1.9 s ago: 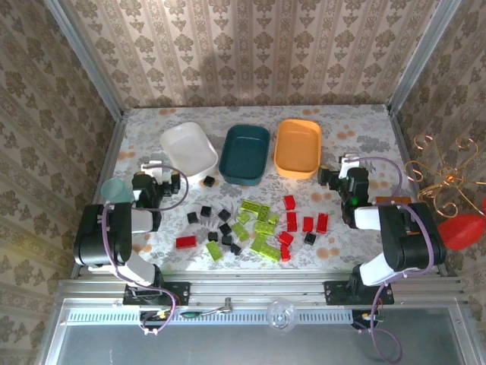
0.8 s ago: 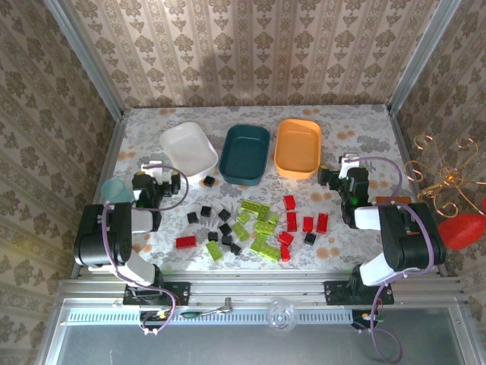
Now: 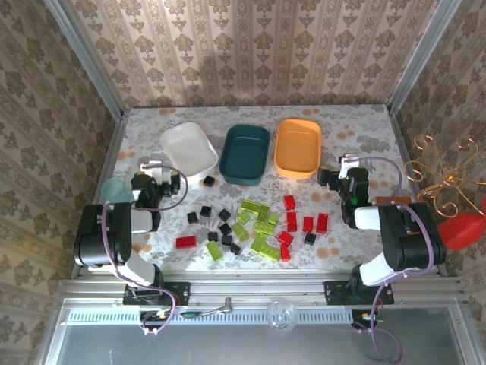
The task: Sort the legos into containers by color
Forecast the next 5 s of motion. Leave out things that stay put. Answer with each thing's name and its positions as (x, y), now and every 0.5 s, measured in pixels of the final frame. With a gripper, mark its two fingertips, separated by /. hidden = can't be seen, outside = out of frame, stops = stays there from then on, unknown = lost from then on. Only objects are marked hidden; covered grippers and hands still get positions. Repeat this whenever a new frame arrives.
small red brick: (289, 202) (289, 202) (289, 202) hidden hidden hidden hidden (291, 163) stops
robot's left gripper: (147, 172)/(173, 173) (129, 162)/(158, 158) (116, 192)/(128, 173) (139, 181)/(150, 167) (175, 197)/(194, 190) (170, 203)/(191, 194) (167, 206)/(188, 197) (172, 213)/(195, 207) (168, 235)/(195, 231) (171, 240)/(195, 235) (180, 240)/(197, 237)
robot's right gripper: (324, 167)/(351, 167) (323, 154)/(351, 155) (309, 162)/(334, 172) (281, 208)/(304, 209) (285, 204)/(296, 203) (286, 178)/(294, 178) (297, 151)/(305, 153) (287, 147)/(307, 151) (285, 174)/(306, 176) (286, 172)/(307, 175) (287, 170)/(309, 172)

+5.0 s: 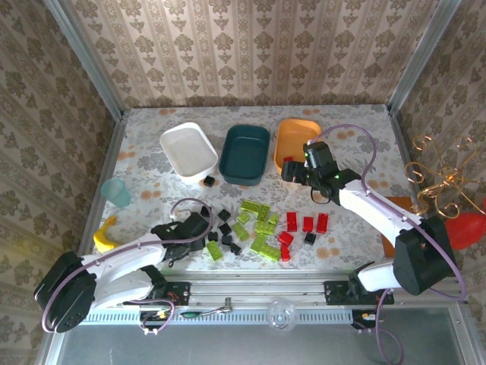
robot's left gripper: (180, 240)/(197, 237) (227, 190)/(244, 189) (281, 137)/(297, 138) (286, 139)/(306, 139) (263, 133)/(287, 133) (216, 186)/(239, 188) (192, 201)/(216, 200) (191, 205)/(216, 203) stops
robot's right gripper: (287, 170)/(309, 172) (295, 171)/(317, 176) (302, 181)/(324, 186) (304, 180)/(326, 186) (297, 184)/(318, 188) (263, 215)/(282, 210) (255, 207)/(270, 201) (269, 215)/(283, 210) (266, 217)/(281, 212) (268, 217)/(281, 213) (270, 220)/(282, 216)

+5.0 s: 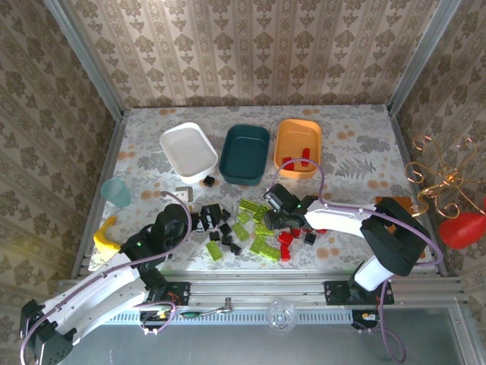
small black brick: (192, 217) hidden hidden hidden hidden hidden hidden hidden hidden (198, 157) (198, 157)
robot's left gripper: (192, 207)/(216, 205) (191, 207)/(216, 205) (187, 206)/(212, 203) (182, 215)/(206, 211) (178, 215)/(195, 209) (183, 218)/(197, 213) (184, 218)/(196, 214) (188, 211)/(195, 208) (189, 156)/(197, 153) (188, 153)/(204, 148) (198, 201)/(216, 199)
robot's right gripper: (270, 220)/(282, 216) (274, 213)/(283, 210) (252, 159)/(260, 158) (247, 147)/(261, 146) (250, 156)/(267, 154) (261, 171)/(278, 169) (262, 170)/(278, 168) (265, 174)/(281, 172) (271, 180)/(287, 178) (276, 184)/(293, 183) (275, 187)/(293, 187)

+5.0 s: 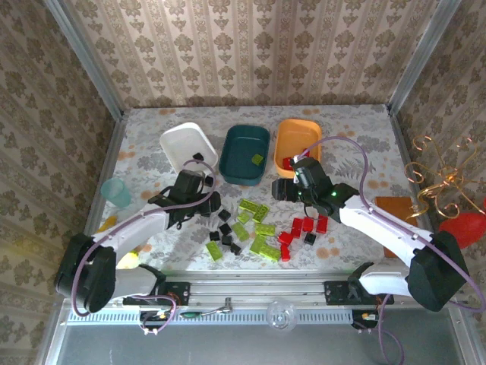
small black brick: (206, 211) hidden hidden hidden hidden hidden hidden hidden (200, 182) stops
small black brick: (209, 181) hidden (209, 181) (209, 181) (209, 181) (209, 181) (209, 181) (212, 187) (216, 192) stops
white container: (189, 152) (189, 152) (189, 152) (189, 152) (189, 152) (189, 152) (189, 152) (192, 158) (194, 164) stops
robot's left gripper: (198, 200)/(216, 199) (200, 206)/(216, 206) (202, 208)/(218, 209) (201, 220)/(217, 221) (202, 219)/(212, 220) (196, 176)/(204, 174) (193, 156)/(200, 154) (197, 171)/(204, 169) (196, 179)/(206, 177) (185, 159)/(209, 154) (172, 187)/(196, 180)
robot's right gripper: (275, 187)/(293, 187) (275, 188)/(292, 188) (275, 188)/(292, 188) (276, 190)/(293, 190) (276, 192)/(294, 191) (276, 191)/(293, 190) (277, 192)/(294, 192) (278, 191)/(295, 191) (278, 191)/(295, 191) (267, 198)/(286, 195) (215, 210)/(233, 201)

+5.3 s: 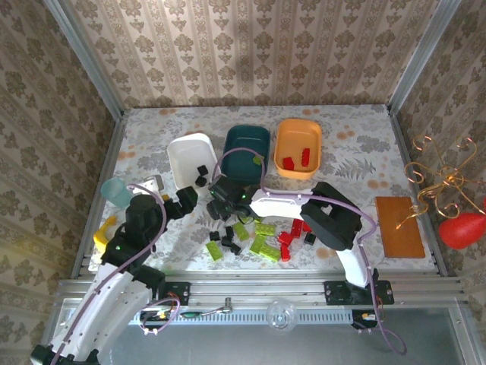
long lime green brick: hidden hidden hidden (248, 205) (248, 205) (248, 205) hidden hidden hidden hidden (243, 192)
robot's left gripper: (168, 195)/(191, 188) (169, 199)/(192, 191) (168, 201)/(191, 194) (167, 204)/(190, 197) (167, 207)/(190, 199) (176, 210)/(199, 203) (187, 211)/(210, 206) stops
robot's right gripper: (214, 208)/(230, 200) (210, 198)/(223, 191) (217, 197)/(224, 194) (204, 187)/(211, 183) (185, 159)/(200, 153) (209, 170)/(227, 164) (252, 212)/(270, 206) (239, 202)/(256, 193) (242, 206)/(255, 198) (248, 202)/(258, 197) (242, 191)/(249, 187)

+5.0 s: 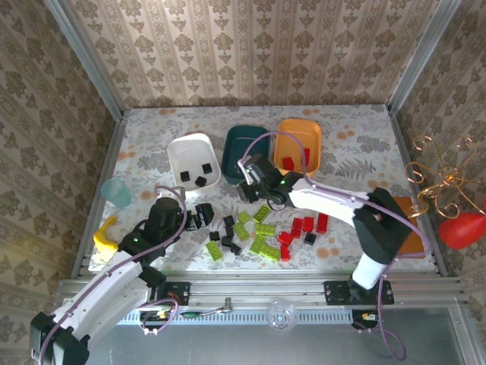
long lime green brick: (243, 192) (240, 164) stops
small black brick: (214, 236) (214, 236) (214, 236) hidden hidden hidden hidden hidden hidden hidden (194, 174)
robot's left gripper: (186, 212)/(209, 207) (185, 212)/(207, 207) (193, 224)/(213, 222) (201, 226)/(222, 230) (206, 230)/(222, 232) (209, 233)/(219, 234) (200, 187)/(209, 185) (192, 165)/(201, 162) (194, 153)/(214, 147) (196, 188)/(218, 184) (196, 191)/(218, 186)
robot's right gripper: (242, 190)/(249, 187) (240, 157)/(247, 155) (236, 156)/(254, 151) (249, 180)/(268, 175) (251, 179)/(270, 173) (254, 178)/(272, 173) (262, 183)/(280, 179) (273, 194)/(293, 191) (284, 206)/(304, 206) (320, 210)/(338, 216) (318, 215)/(332, 220)

